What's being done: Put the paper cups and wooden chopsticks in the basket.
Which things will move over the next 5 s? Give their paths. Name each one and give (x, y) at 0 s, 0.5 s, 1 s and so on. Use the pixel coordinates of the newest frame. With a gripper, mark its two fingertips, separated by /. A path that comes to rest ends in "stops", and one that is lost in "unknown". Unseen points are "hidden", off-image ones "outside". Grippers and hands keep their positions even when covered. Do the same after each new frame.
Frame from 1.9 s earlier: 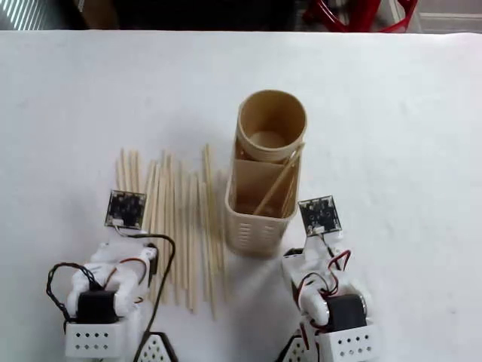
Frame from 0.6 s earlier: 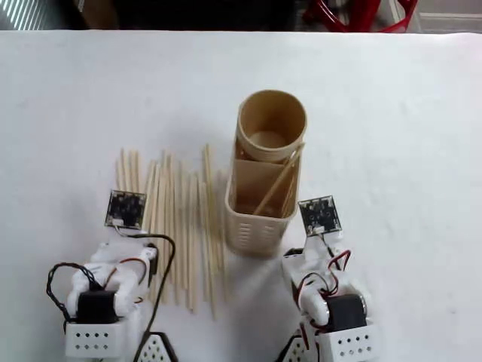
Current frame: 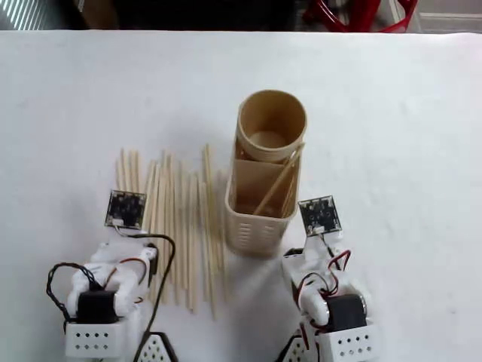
left gripper: (130, 241)/(137, 242) (130, 241)/(137, 242) (130, 241)/(137, 242) (133, 241)/(140, 242) (141, 232)/(148, 235) (114, 198)/(123, 201) (137, 188)/(149, 190) (142, 205)/(154, 207) (141, 206)/(152, 208) (141, 197)/(148, 199) (139, 195)/(146, 196)

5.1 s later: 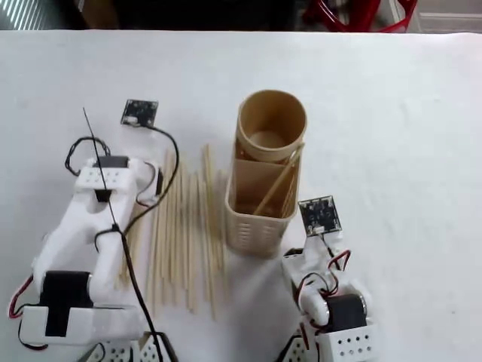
wooden chopstick: (136, 221) (136, 221) (136, 221) (136, 221) (136, 221) (136, 220) (140, 216) (143, 209) stops
left gripper: (139, 195)/(145, 196) (140, 196)/(147, 198) (140, 194)/(146, 195) (140, 193)/(146, 195) (140, 193)/(146, 195) (140, 187)/(146, 189) (143, 179)/(150, 181) (134, 176)/(143, 176) (112, 179)/(123, 179) (113, 187)/(128, 189) (114, 195)/(127, 196)

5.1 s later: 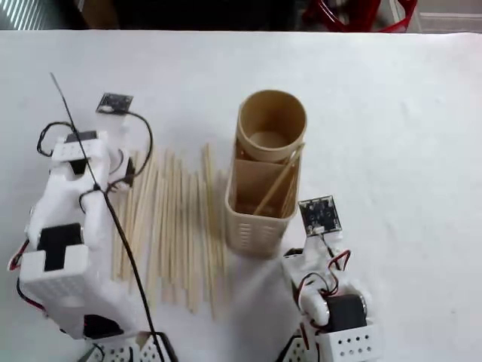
wooden chopstick: (117, 218) (118, 216) (118, 214) (122, 195) (147, 122) (187, 115) (230, 123) (273, 132) (278, 149) (274, 168) (271, 179)
left gripper: (114, 196)/(127, 198) (114, 198)/(125, 199) (117, 195)/(123, 196) (121, 161)/(127, 161) (145, 107)/(152, 109) (188, 97)/(195, 100) (235, 98)/(242, 102) (282, 99)/(289, 104) (230, 113)/(239, 116) (154, 129)/(164, 131) (111, 150)/(122, 152)

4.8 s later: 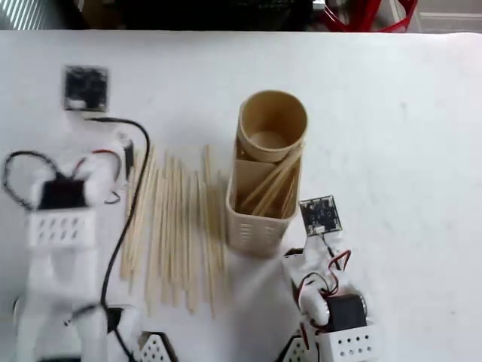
wooden chopstick: (127, 214) (127, 214) (126, 212) (122, 199) (114, 174) (133, 141) (196, 100) (252, 112) (259, 128) (256, 144) (264, 163)
left gripper: (108, 139)/(119, 140) (115, 168)/(127, 170) (120, 191)/(132, 193) (119, 190)/(126, 192) (111, 153)/(117, 154) (130, 106)/(138, 108) (194, 61)/(204, 66) (258, 68)/(268, 74) (267, 85)/(278, 90) (266, 92)/(278, 97) (187, 96)/(200, 99)

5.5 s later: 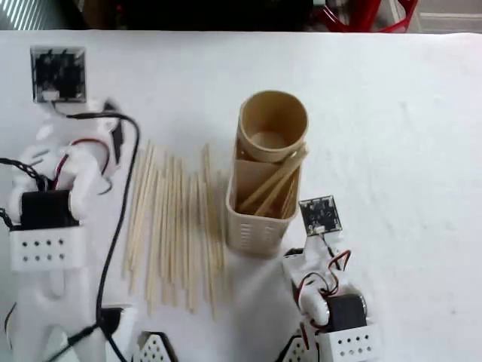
wooden chopstick: (133, 214) (132, 214) (131, 214) (130, 213) (126, 202) (134, 134) (227, 92) (274, 104) (298, 126) (283, 174) (278, 178)
wooden chopstick: (136, 216) (136, 216) (135, 216) (133, 215) (127, 204) (136, 135) (229, 93) (276, 105) (300, 128) (290, 192) (283, 208)
left gripper: (93, 100)/(108, 101) (113, 156)/(127, 158) (129, 205)/(142, 208) (128, 208)/(138, 210) (124, 197)/(131, 199) (135, 121)/(142, 123) (223, 91)/(232, 96) (271, 101)/(280, 108) (299, 117)/(307, 125) (262, 107)/(274, 116) (140, 109)/(154, 113)

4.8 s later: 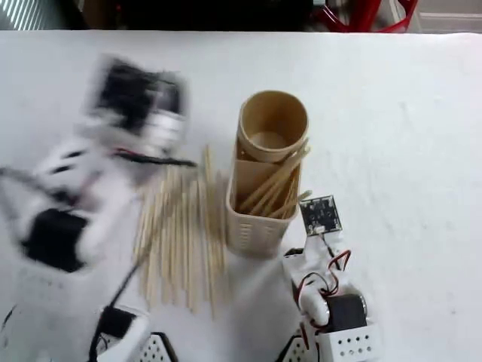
wooden chopstick: (145, 202) (145, 202) (145, 202) (145, 202) (147, 204) (147, 210) (141, 217) (141, 216) (142, 205) (146, 181) (194, 92)
left gripper: (163, 76)/(178, 81) (96, 175)/(108, 175) (127, 194)/(140, 196) (135, 205)/(150, 208) (137, 210)/(151, 213) (140, 214)/(151, 217) (139, 211)/(146, 213) (139, 207)/(146, 210) (141, 198)/(148, 201) (145, 167)/(152, 169) (189, 93)/(198, 97)

